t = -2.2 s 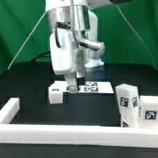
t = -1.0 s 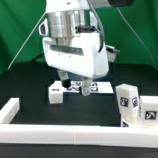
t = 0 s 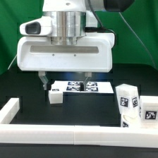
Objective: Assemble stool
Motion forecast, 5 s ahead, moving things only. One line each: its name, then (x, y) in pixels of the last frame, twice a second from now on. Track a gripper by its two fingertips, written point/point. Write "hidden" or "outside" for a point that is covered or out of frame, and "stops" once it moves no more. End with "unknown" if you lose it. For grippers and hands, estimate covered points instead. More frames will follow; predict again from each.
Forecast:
white stool leg: (56, 94) (56, 94) (56, 94) (56, 94) (56, 94) (56, 94) (55, 94) (54, 94) (58, 83) (65, 73) (79, 71)
gripper: (50, 90)/(79, 91) (38, 95)/(64, 96) (43, 95)/(69, 96) (44, 95)/(69, 95) (43, 94)/(68, 94) (42, 94)/(66, 94) (42, 95)/(65, 95) (43, 97)/(61, 97) (46, 97)/(58, 97) (58, 71)/(71, 73) (72, 70)/(85, 72)

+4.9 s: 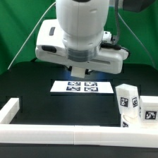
white stool leg: (78, 71) (80, 70) (94, 71) (113, 71) (139, 70) (154, 74) (154, 77) (154, 80) (155, 82) (156, 86) (156, 89)
gripper: (72, 70)/(85, 72) (75, 70)/(88, 72) (91, 64)/(104, 66) (109, 60)/(123, 60) (135, 62)/(150, 61) (150, 65)/outside (150, 68)/outside (153, 72)/outside (156, 74)/outside (156, 77)/outside (157, 80)/outside

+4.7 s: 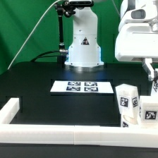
white stool leg: (156, 88) (155, 90) (155, 91) (154, 93) (154, 93) (154, 94) (154, 94) (153, 95) stops
gripper: (157, 79)/outside (156, 82)/outside (154, 84)/outside (153, 85)/outside (154, 87)/outside (153, 88)/outside (152, 87)/outside (149, 82)/outside (149, 71)/outside (149, 73)/outside (139, 69)/outside

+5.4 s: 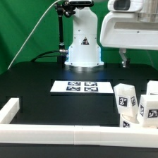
white stool leg: (153, 95) (153, 95) (153, 95) (153, 95) (153, 95) (153, 95) (153, 95) (153, 96) (153, 97) (153, 97) (153, 99)
white stool leg: (150, 111) (150, 111) (150, 111) (150, 111) (150, 111) (150, 111) (150, 111) (150, 111) (149, 111) (148, 110) (142, 110)
gripper: (131, 67)/outside (128, 67)/outside (139, 72)/outside (142, 74)/outside (144, 83)/outside (143, 87)/outside (149, 88)/outside (149, 88)/outside (148, 88)/outside (150, 88)/(157, 90) (151, 88)/(150, 91)

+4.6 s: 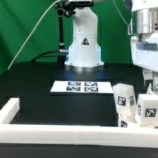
white stool leg: (153, 98) (153, 100) (153, 102) (153, 102) stops
white stool leg: (148, 110) (140, 109) (135, 109) stops
gripper: (151, 88)/(156, 90) (152, 88)/(150, 91) (156, 89)/(149, 90) outside/(156, 86) outside outside outside (150, 86)/outside (144, 88)/outside (147, 90)/outside (152, 90)/outside

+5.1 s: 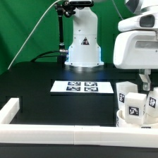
white stool leg: (154, 103) (152, 104) (152, 104) (152, 103) (151, 103) (148, 103) (147, 103) (148, 104) (149, 104) stops
white stool leg: (127, 98) (126, 98) (131, 97) (136, 97) (141, 97) (143, 97) (143, 97) (144, 97) stops
white stool leg: (135, 109) (131, 108) (131, 107) (131, 106) (128, 104) (122, 101) (123, 101) (124, 102) stops
gripper: (152, 90)/outside (146, 90)/outside (148, 89)/outside (153, 89)/outside (154, 89)/outside (154, 90)/(154, 92) (156, 91)/(151, 93) (157, 91)/(150, 93) outside/(151, 93) outside outside

